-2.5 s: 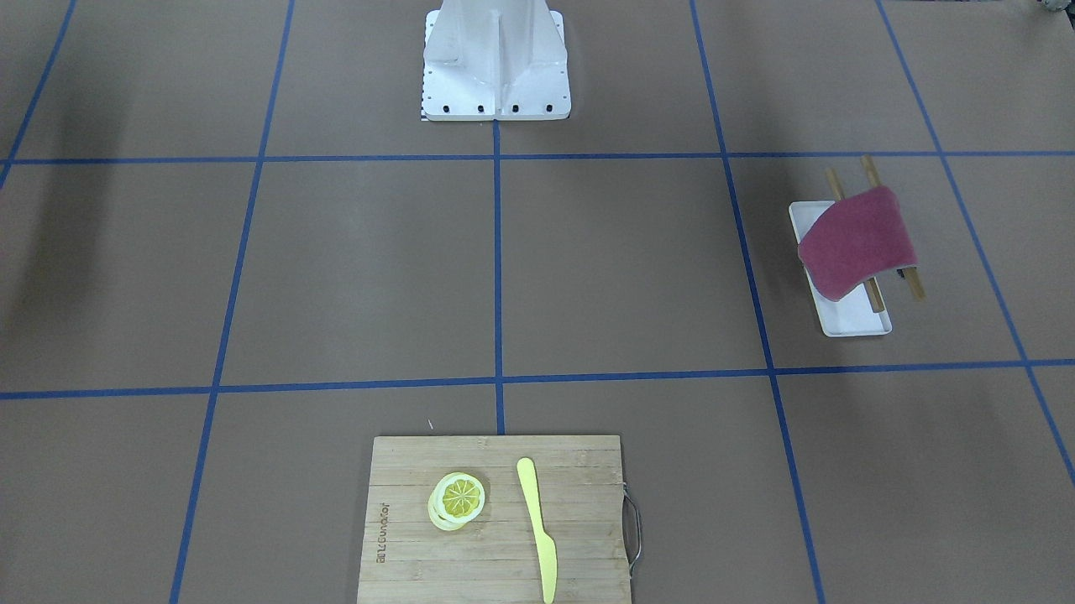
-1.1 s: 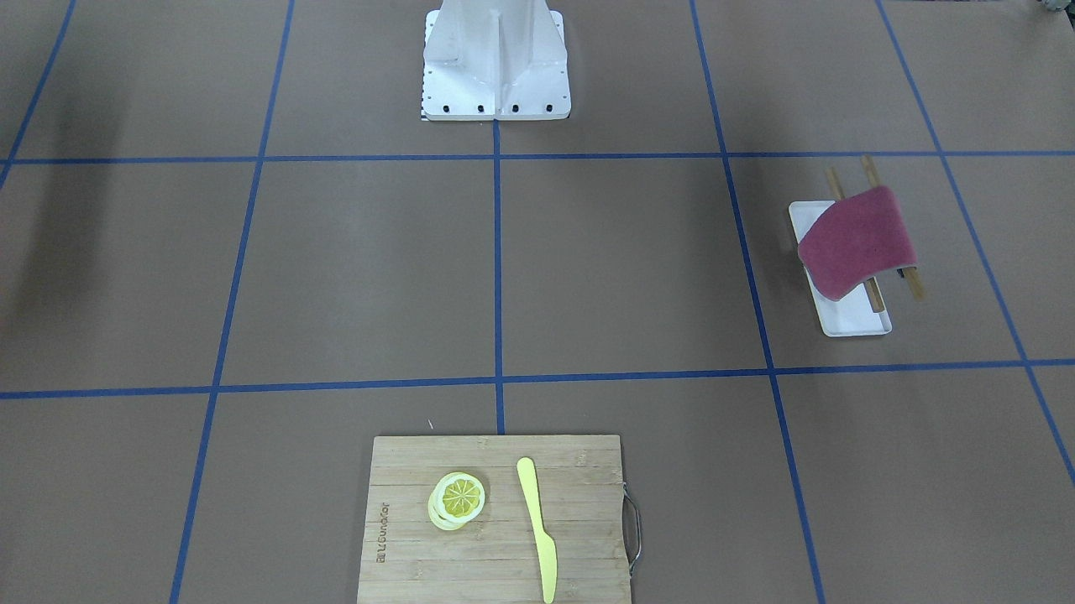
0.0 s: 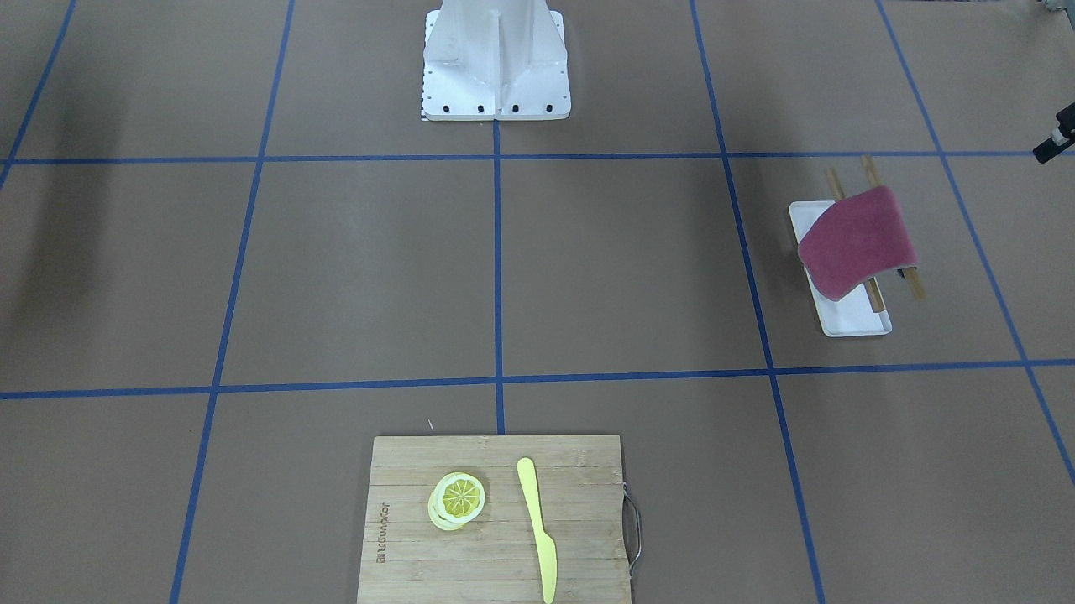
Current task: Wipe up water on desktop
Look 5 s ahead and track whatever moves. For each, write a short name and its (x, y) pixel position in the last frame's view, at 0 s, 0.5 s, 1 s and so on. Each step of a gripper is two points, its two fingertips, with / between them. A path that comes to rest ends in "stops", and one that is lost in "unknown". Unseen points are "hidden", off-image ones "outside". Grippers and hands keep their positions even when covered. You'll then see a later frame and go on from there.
robot's left gripper: outside/(1043, 169) (1000, 205)/(951, 194) (946, 214)/(896, 207) (935, 219)/(892, 215) (926, 221)/(890, 218) (920, 223)/(886, 220) (912, 223)/(884, 220) (900, 223)/(892, 222) stops

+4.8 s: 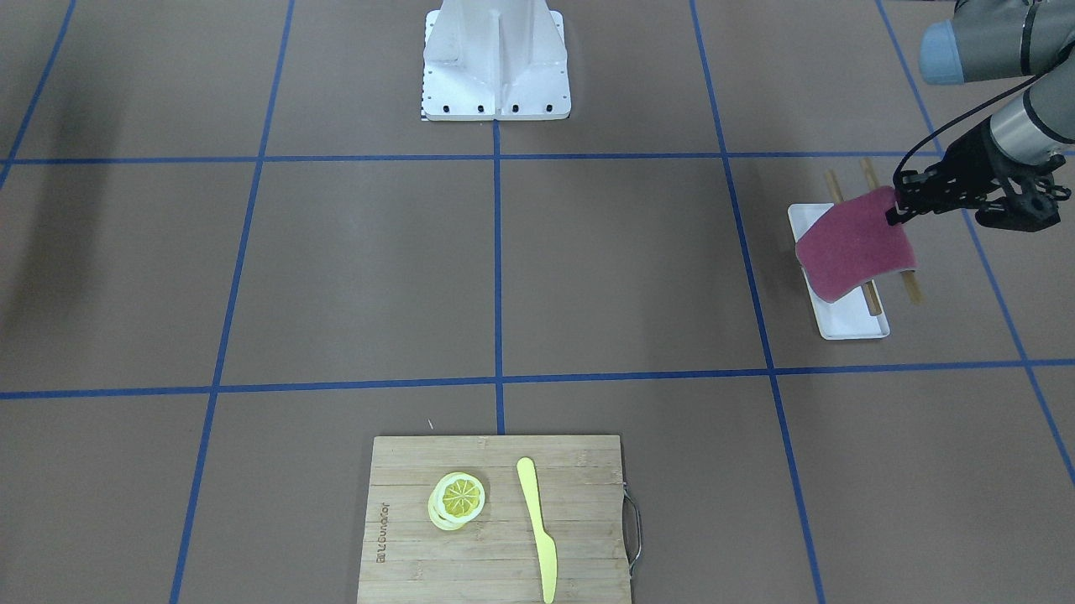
pink cloth: (853, 243) (852, 238) (821, 233) (724, 228) (627, 222) (548, 215) (487, 207) (426, 198) (423, 190) (420, 180) (415, 176)
robot's left gripper: (895, 225)/(890, 224) (888, 216)/(887, 216) (856, 217)/(855, 217) (754, 211)/(752, 210) (630, 191)/(628, 191) (525, 189)/(523, 189) (457, 182)/(454, 182) (424, 168)/(422, 169) (415, 160)/(413, 160) (409, 148)/(407, 149) (409, 144)/(407, 145)
robot's right gripper: outside outside outside outside outside (4, 153)/outside (170, 160)/(111, 211) (308, 145)/(251, 206) (395, 128)/(342, 187) (427, 130)/(377, 183) (422, 148)/(396, 175)

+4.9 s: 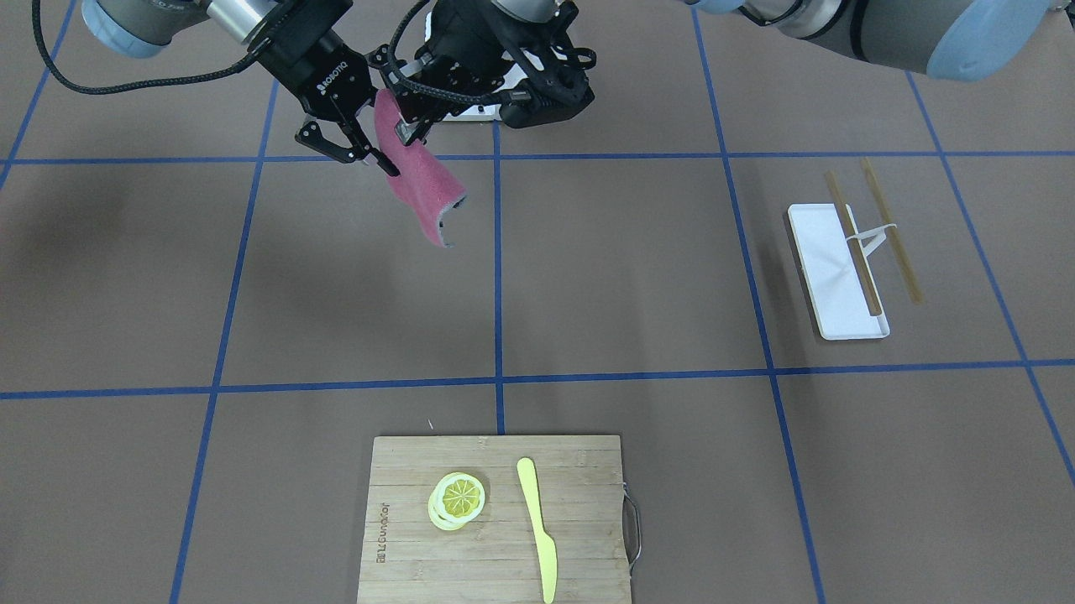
pink cloth: (418, 173) (402, 192) (385, 210) (399, 237) (380, 249) (359, 257) (341, 261) (323, 264) (374, 241) (404, 220) (318, 233)
robot's left gripper: (409, 144)/(407, 144) (411, 144)/(408, 145) (479, 157)/(430, 163) (633, 232)/(576, 243) (723, 243)/(668, 254) (741, 231)/(686, 241) (748, 229)/(693, 238) (856, 261)/(799, 266) (1053, 305)/(979, 296) outside/(1057, 293) outside/(1065, 287)
robot's right gripper: (425, 143)/(390, 179) (407, 159)/(405, 161) (382, 170)/(381, 171) (395, 210)/(393, 211) (413, 230)/(411, 230) (301, 236)/(300, 236) (212, 240)/(210, 241) (315, 247)/(314, 248) (436, 207)/(435, 208) (426, 206)/(425, 206) (316, 215)/(314, 215)

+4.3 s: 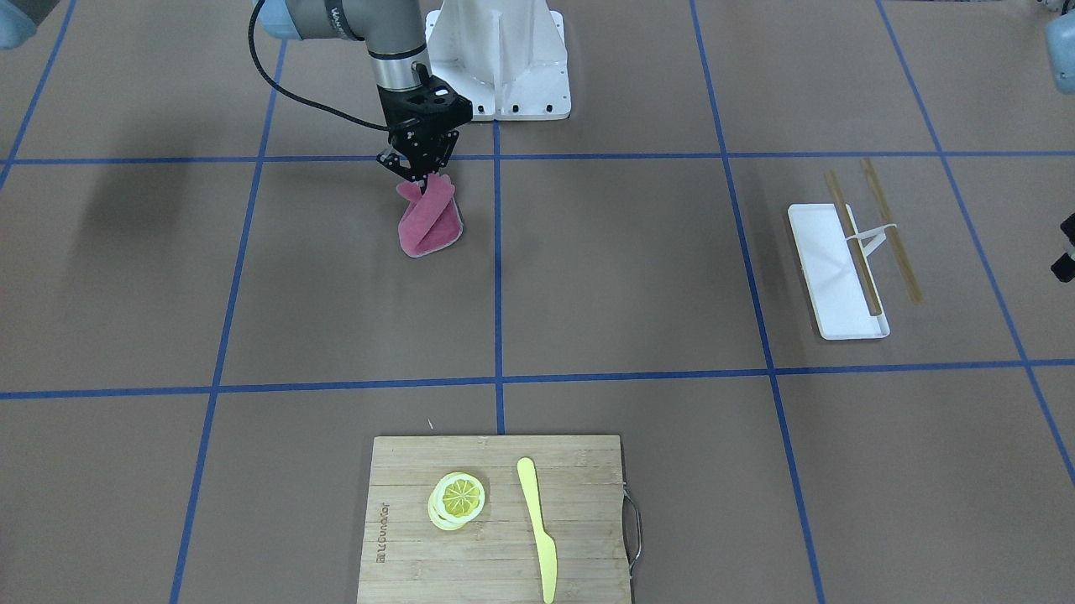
pink cloth: (430, 216) (344, 229) (258, 243) (172, 256) hidden hidden hidden hidden hidden hidden hidden
robot's left gripper: outside/(1049, 294) outside/(1062, 290) outside/(1067, 281) outside/(1069, 275) outside/(1066, 264) outside/(1063, 255) outside/(1063, 254) outside/(1063, 255) outside/(1060, 237) outside/(1073, 234) outside
robot's right gripper: (447, 200)/(445, 200) (350, 214)/(348, 214) (255, 220)/(253, 221) (166, 223)/(164, 224) outside outside outside outside outside outside outside

